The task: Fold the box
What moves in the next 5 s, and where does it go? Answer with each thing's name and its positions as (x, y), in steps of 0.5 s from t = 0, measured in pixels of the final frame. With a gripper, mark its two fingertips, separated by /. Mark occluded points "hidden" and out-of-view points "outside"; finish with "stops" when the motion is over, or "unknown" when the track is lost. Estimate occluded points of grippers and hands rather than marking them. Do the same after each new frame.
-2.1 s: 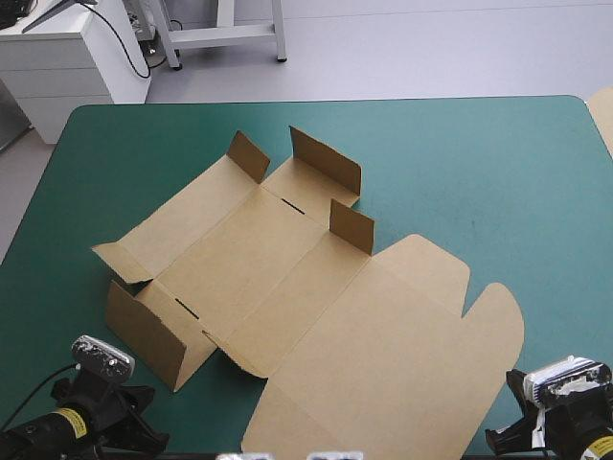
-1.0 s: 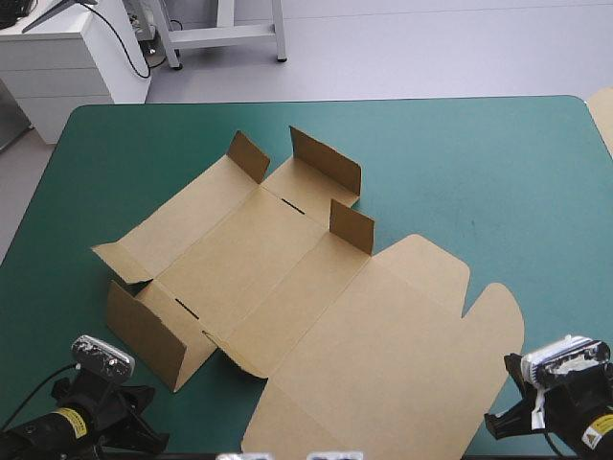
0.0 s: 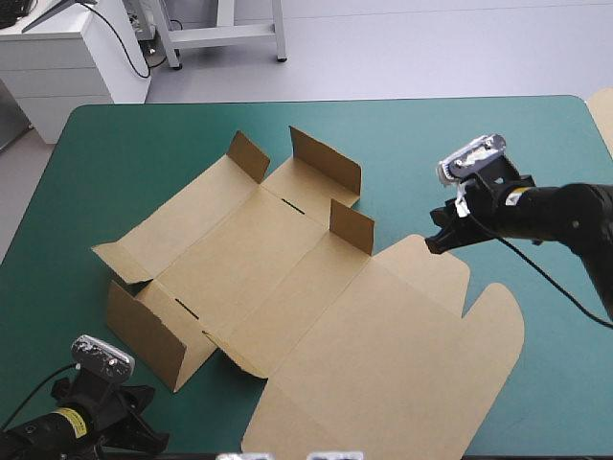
brown cardboard box: (324, 305) (324, 305) (324, 305) (324, 305) (324, 304) (321, 287) (282, 303) (298, 306) stops
right gripper: (431, 215)/(435, 211) (392, 207)/(409, 204) (358, 214)/(380, 209) (344, 233)/(364, 223) (348, 229)/(352, 224) (347, 205)/(349, 200) (292, 217)/(293, 212) (306, 220)/(306, 215) (307, 221)/(307, 213) (308, 225)/(309, 201) (349, 207)/(353, 184)

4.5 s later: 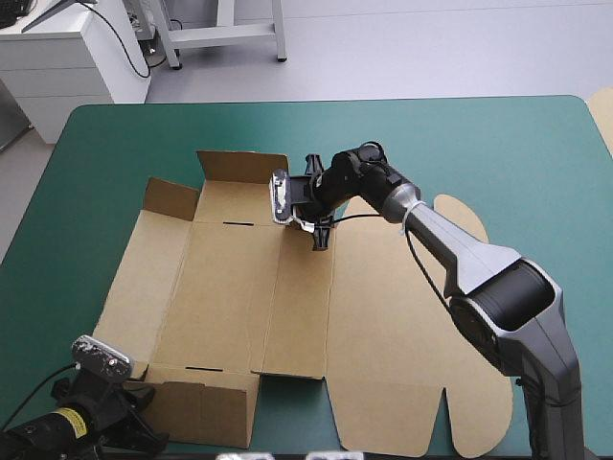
left gripper: (150, 389)/(154, 392) (150, 389)/(154, 392) (150, 389)/(154, 392) (149, 387)/(153, 390) (147, 383)/(151, 387) (140, 374)/(144, 377) (144, 293)/(148, 296) (150, 247)/(153, 252) (93, 251)/(94, 259) (80, 263)/(76, 275) (105, 275)/(78, 295)
right gripper: (305, 226)/(306, 202) (346, 208)/(349, 186) (387, 190)/(393, 169) (425, 196)/(435, 176) (460, 240)/(475, 221) (490, 279)/(509, 263) (498, 311)/(503, 307) (503, 347)/(508, 343) (501, 351)/(506, 348) (499, 350)/(504, 346) (497, 346)/(502, 342)

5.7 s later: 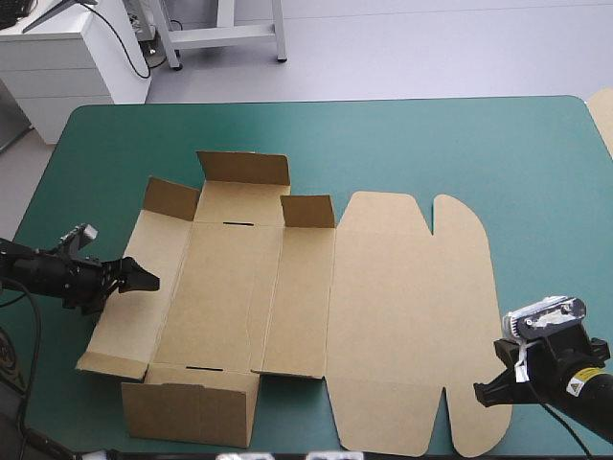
brown cardboard box: (301, 304) (304, 304) (311, 303) (314, 299) (307, 294) (323, 280) (355, 302) (362, 319) (354, 322) (350, 323) (349, 323)
left gripper: (159, 284)/(132, 305) (162, 306)/(155, 310) (162, 309)/(158, 311) (165, 299)/(161, 301) (160, 280)/(156, 283) (193, 221)/(190, 221) (275, 192)/(273, 189) (304, 194)/(304, 189) (305, 198)/(305, 194) stops
right gripper: (495, 344)/(500, 340) (494, 344)/(499, 340) (489, 345)/(494, 341) (489, 346)/(494, 342) (489, 350)/(494, 346) (491, 343)/(496, 339) (496, 323)/(501, 319) (503, 303)/(509, 299) (505, 282)/(512, 277) (499, 232)/(505, 227) (491, 181)/(495, 176)

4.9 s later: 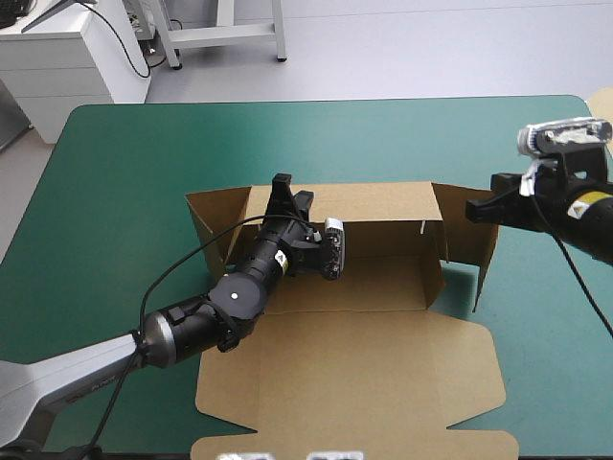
brown cardboard box: (349, 323) (349, 323) (349, 323) (348, 323) (346, 324) (342, 323) (328, 321) (323, 319) (322, 319) (328, 317) (344, 319)
left gripper: (308, 196)/(308, 193) (309, 197)/(309, 193) (309, 198)/(309, 194) (310, 198)/(310, 195) (310, 198)/(310, 195) (311, 198)/(311, 194) (305, 197)/(305, 193) (292, 194)/(292, 190) (289, 195)/(289, 191) (291, 200)/(291, 195) (318, 236)/(316, 210)
right gripper: (492, 180)/(497, 175) (481, 185)/(486, 181) (470, 190)/(474, 186) (464, 205)/(468, 201) (464, 236)/(468, 232) (449, 267)/(456, 261) (429, 269)/(443, 263) (409, 270)/(434, 261) (383, 266)/(414, 257) (403, 243)/(414, 240) (411, 238)/(420, 235)

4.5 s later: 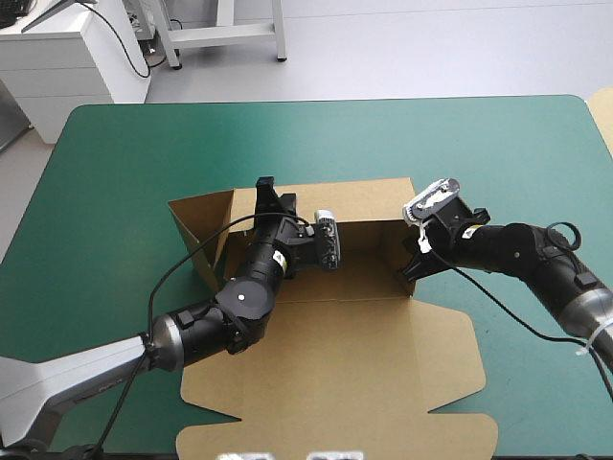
brown cardboard box: (328, 317) (343, 319) (359, 321) (366, 317) (371, 313) (376, 308) (377, 306) (378, 304) (379, 302) (376, 295) (374, 291)
left gripper: (290, 199)/(290, 195) (318, 236)/(315, 210) (346, 272)/(340, 225) (298, 243)/(295, 207) (234, 199)/(235, 182) (170, 155)/(174, 156) (149, 176)/(153, 179) (135, 207)/(139, 210) (120, 239)/(124, 242) stops
right gripper: (403, 243)/(414, 241) (411, 238)/(420, 235) (419, 232)/(425, 230) (424, 225)/(430, 223) (429, 217)/(434, 215) (433, 210)/(439, 208) (430, 203)/(436, 201) (426, 196)/(432, 193) (422, 189)/(429, 186) (408, 172)/(423, 170) (397, 179)/(421, 174)

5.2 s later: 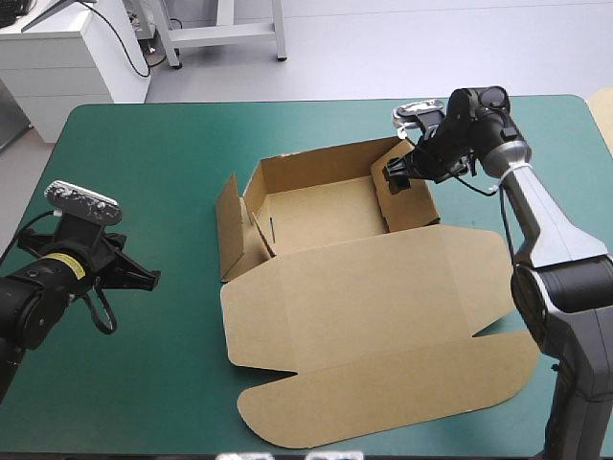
brown cardboard box: (374, 291) (374, 292) (373, 293) (372, 294) (372, 295) (373, 294) (373, 294) (374, 293) (380, 286) (390, 271) (401, 255)
left gripper: (122, 236)/(125, 239) (126, 238)/(130, 241) (126, 241)/(130, 244) (125, 244)/(129, 247) (125, 246)/(128, 249) (125, 246)/(128, 249) (125, 246)/(128, 249) (125, 245)/(128, 248) (132, 242)/(135, 245) (161, 226)/(163, 231) (190, 211)/(192, 217)
right gripper: (393, 193)/(421, 185) (405, 196)/(421, 192) (407, 196)/(420, 192) (409, 195)/(419, 192) (405, 193)/(420, 189) (398, 193)/(421, 187) (401, 198)/(419, 192) (407, 196)/(420, 191) (421, 182)/(428, 179) (447, 164)/(454, 160) (473, 146)/(480, 142)

